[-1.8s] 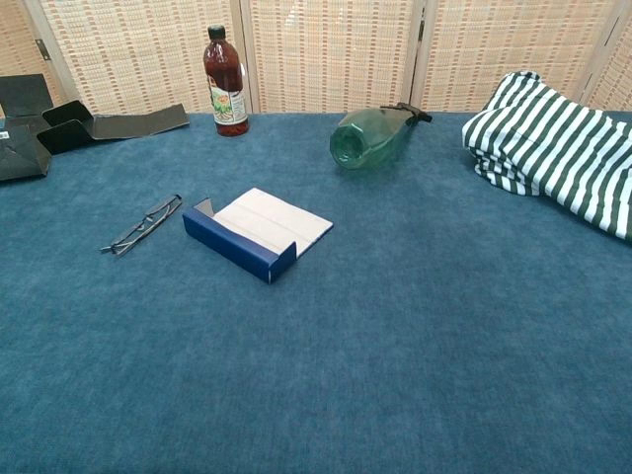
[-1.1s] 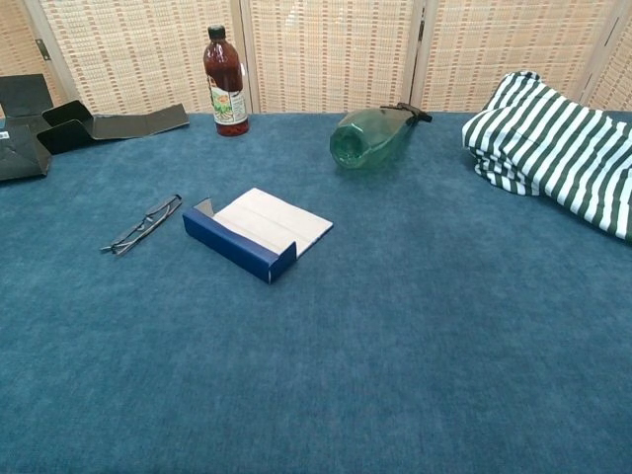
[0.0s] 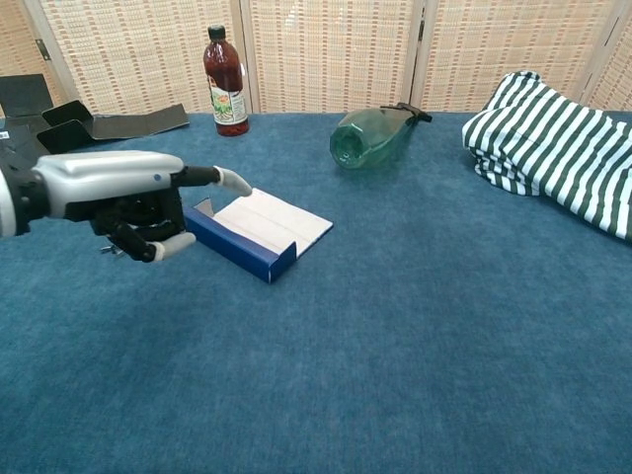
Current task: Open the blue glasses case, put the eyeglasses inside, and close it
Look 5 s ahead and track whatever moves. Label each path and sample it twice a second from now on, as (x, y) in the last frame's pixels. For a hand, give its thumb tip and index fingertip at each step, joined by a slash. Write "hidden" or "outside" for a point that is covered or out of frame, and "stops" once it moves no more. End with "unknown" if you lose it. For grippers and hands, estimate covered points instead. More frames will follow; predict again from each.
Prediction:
blue glasses case: (257, 234) (257, 234) (257, 257) (217, 264) (193, 269) (200, 282) (217, 313) (219, 319) (219, 319) (203, 303) (206, 290)
silver robot hand: (193, 238)/(250, 193) (220, 270)/(267, 235) (203, 294)/(239, 281) (146, 258)/(185, 242) (120, 237)/(158, 218) (154, 245)/(187, 225) (194, 257)/(236, 237) (137, 284)/(187, 268) (106, 309)/(156, 297) (116, 280)/(156, 269) (152, 250)/(178, 244)

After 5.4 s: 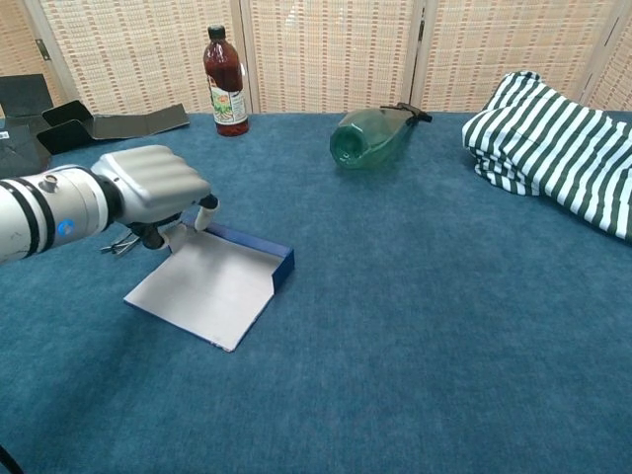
wire-frame eyeglasses: (143, 225) (143, 225) (143, 226) (122, 224) (71, 230) (41, 246) (41, 247) (49, 254) (59, 263) stops
silver robot hand: (185, 229)/(199, 228) (147, 218)/(189, 191) (133, 229)/(170, 206) (116, 226)/(149, 207) (55, 226)/(89, 210) (8, 224)/(43, 208) (0, 220)/(32, 203) (0, 251)/(20, 237) (13, 257)/(31, 240) (35, 248)/(66, 222) (43, 267)/(63, 247)

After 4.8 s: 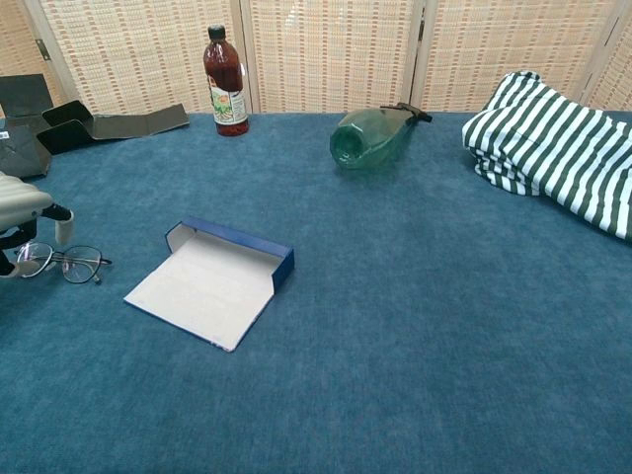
wire-frame eyeglasses: (59, 263) (60, 262) (63, 262) (63, 261) (72, 256) (121, 253) (182, 266) (198, 272) (201, 273) stops
silver robot hand: (38, 267)/(62, 242) (51, 266)/(67, 249) (62, 263)/(72, 250) (64, 261)/(70, 250) (71, 252)/(77, 243) (118, 249)/(124, 240) (179, 259)/(185, 249) (196, 262)/(210, 246) (169, 261)/(201, 231) (118, 271)/(156, 234) (119, 289)/(154, 257)

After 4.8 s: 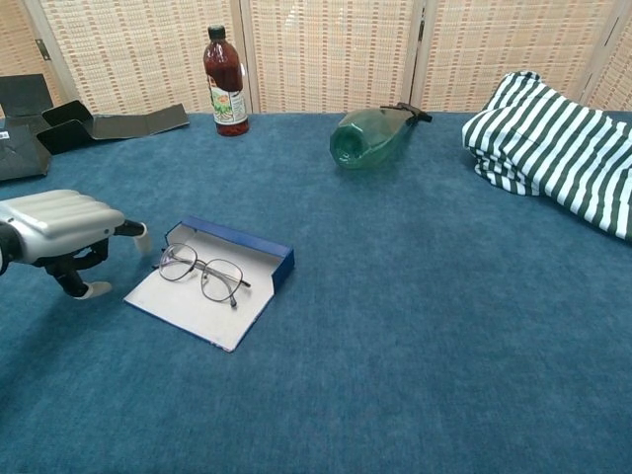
wire-frame eyeglasses: (201, 273) (211, 276) (218, 278) (218, 278) (219, 278) (226, 259) stops
silver robot hand: (110, 286)/(146, 253) (132, 293)/(167, 264) (139, 285)/(174, 253) (173, 281)/(215, 234) (204, 276)/(249, 220) (210, 253)/(247, 204) (195, 250)/(236, 190) (146, 274)/(205, 203) (142, 314)/(204, 245) (155, 320)/(214, 253) (158, 319)/(216, 251)

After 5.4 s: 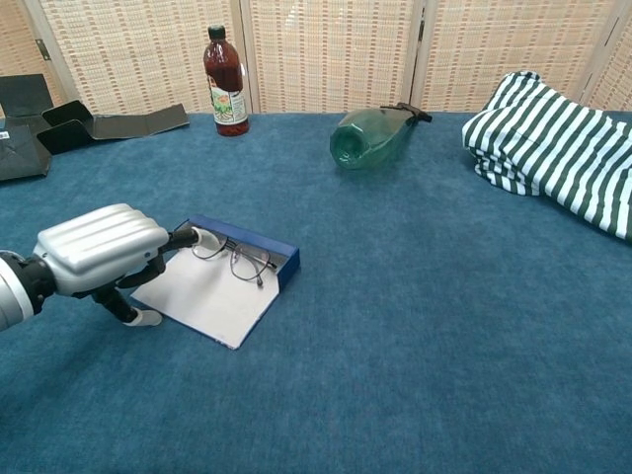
blue glasses case: (218, 279) (235, 264) (246, 257) (252, 251) (225, 257) (205, 255) (208, 245) (217, 230) (209, 208) (201, 196) (203, 197)
wire-frame eyeglasses: (230, 254) (242, 249) (246, 247) (251, 245) (229, 253) (207, 254) (211, 243) hidden hidden hidden hidden
silver robot hand: (160, 318)/(217, 249) (178, 289)/(219, 227) (203, 276)/(224, 233) (215, 270)/(221, 252) (174, 270)/(180, 260) (159, 258)/(160, 249) (175, 237)/(176, 229) (198, 219)/(216, 202) (203, 205)/(242, 165) (193, 188)/(234, 138) (180, 189)/(216, 138)

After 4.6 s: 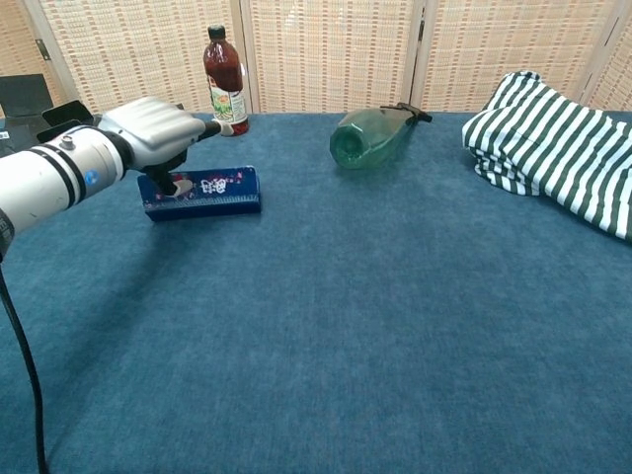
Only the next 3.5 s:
blue glasses case: (200, 194) (203, 198) (203, 196) (202, 196) (199, 202) (200, 203) (203, 208) (203, 208)
silver robot hand: (191, 185)/(231, 133) (177, 190)/(212, 139) (184, 203)/(221, 152) (190, 217)/(223, 167) (189, 218)/(204, 184) (187, 216)/(208, 181) (129, 183)/(158, 111) outside

